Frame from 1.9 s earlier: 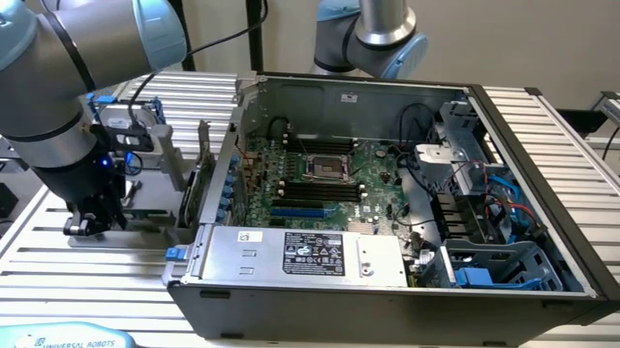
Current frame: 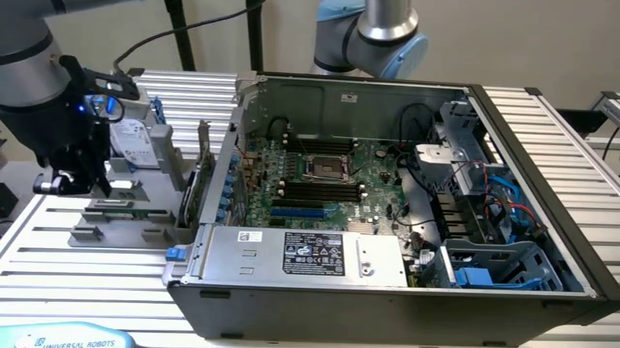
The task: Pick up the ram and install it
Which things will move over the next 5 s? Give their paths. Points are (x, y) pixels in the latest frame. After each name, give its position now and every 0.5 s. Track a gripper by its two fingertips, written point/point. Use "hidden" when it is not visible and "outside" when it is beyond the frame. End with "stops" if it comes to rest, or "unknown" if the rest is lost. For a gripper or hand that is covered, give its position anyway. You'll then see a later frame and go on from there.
green RAM stick: (102, 192) (100, 180) (100, 165) (103, 153) (109, 144) (123, 138) (139, 135) (155, 133) (170, 133) (185, 132) (202, 130)
gripper: (103, 191)/(102, 193) (102, 178)/(101, 180) (105, 166)/(104, 168) (109, 153)/(108, 155) (116, 142)/(115, 144) (128, 136)/(127, 138) (144, 134)/(143, 136) (161, 133)/(160, 135) (177, 132)/(177, 134) (194, 131)/(194, 133) (210, 130)/(209, 132)

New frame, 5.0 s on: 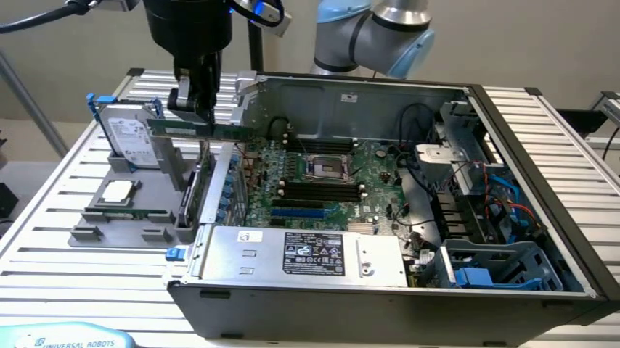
green RAM stick: (202, 130) (219, 130) (235, 129) (251, 129) (267, 129) (284, 129) (300, 129) (316, 129) (324, 130) (327, 131) (327, 133)
gripper: (210, 130)/(209, 132) (225, 130)/(224, 132) (240, 129)/(239, 131) (256, 128)/(256, 130) (273, 128)/(273, 130) (290, 127)/(290, 129) (307, 127)/(307, 129) (324, 128)/(324, 130) (332, 129)/(332, 131) (332, 132)/(332, 134) (334, 135)/(334, 137)

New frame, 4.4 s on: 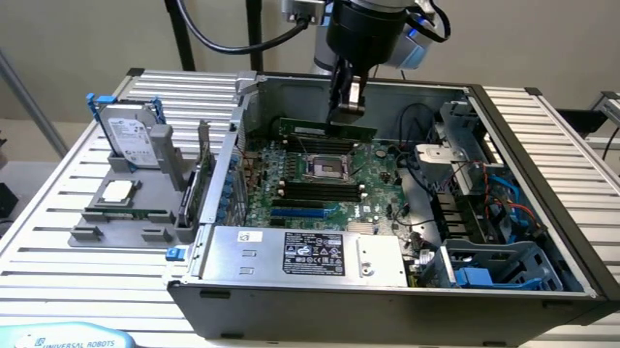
green RAM stick: (327, 130) (327, 132) (327, 134) (327, 136) (327, 137) (327, 137) (327, 137) (327, 138) (325, 140) stops
gripper: (332, 131)/(332, 133) (333, 135)/(333, 137) (334, 137)/(334, 139) (332, 137)/(332, 139) (332, 137)/(332, 139) (332, 137)/(332, 139) (332, 137)/(332, 139) (331, 137)/(332, 139) (329, 140)/(329, 142) stops

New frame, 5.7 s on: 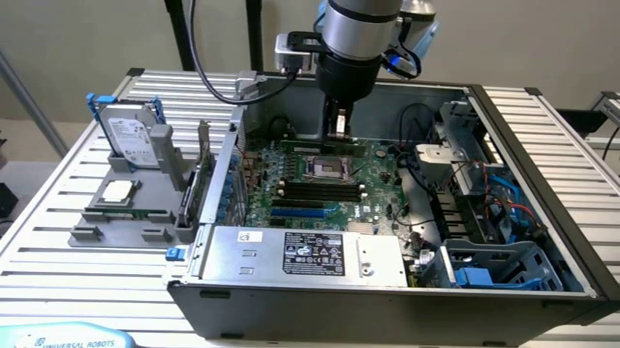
green RAM stick: (323, 149) (324, 154) (325, 159) (326, 163) (326, 168) (326, 171) (326, 175) (325, 178) (325, 181) stops
gripper: (326, 149)/(326, 151) (326, 153)/(326, 155) (327, 158)/(328, 159) (329, 162)/(329, 164) (330, 167)/(330, 168) (330, 170)/(330, 172) (329, 174)/(329, 176) (329, 178)/(329, 180) (328, 182)/(328, 184) stops

